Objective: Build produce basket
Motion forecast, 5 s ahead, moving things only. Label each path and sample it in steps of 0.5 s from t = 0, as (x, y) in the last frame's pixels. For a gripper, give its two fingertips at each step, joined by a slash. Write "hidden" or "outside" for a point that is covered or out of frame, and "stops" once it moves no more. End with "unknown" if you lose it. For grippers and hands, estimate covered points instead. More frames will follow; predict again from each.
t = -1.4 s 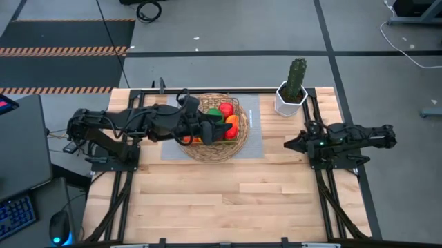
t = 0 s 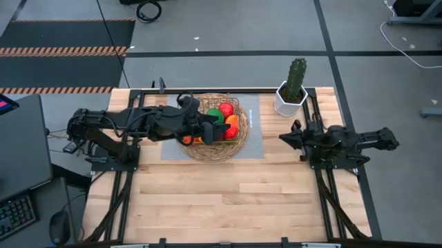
robot's left gripper: (219, 118)/(231, 125) (219, 117)/(230, 127) (218, 114)/(230, 127) (218, 116)/(229, 126) (223, 127)/(223, 127) (192, 126)/(192, 126) (168, 137)/(168, 137) (169, 144)/(169, 144) (173, 142)/(173, 142) stops

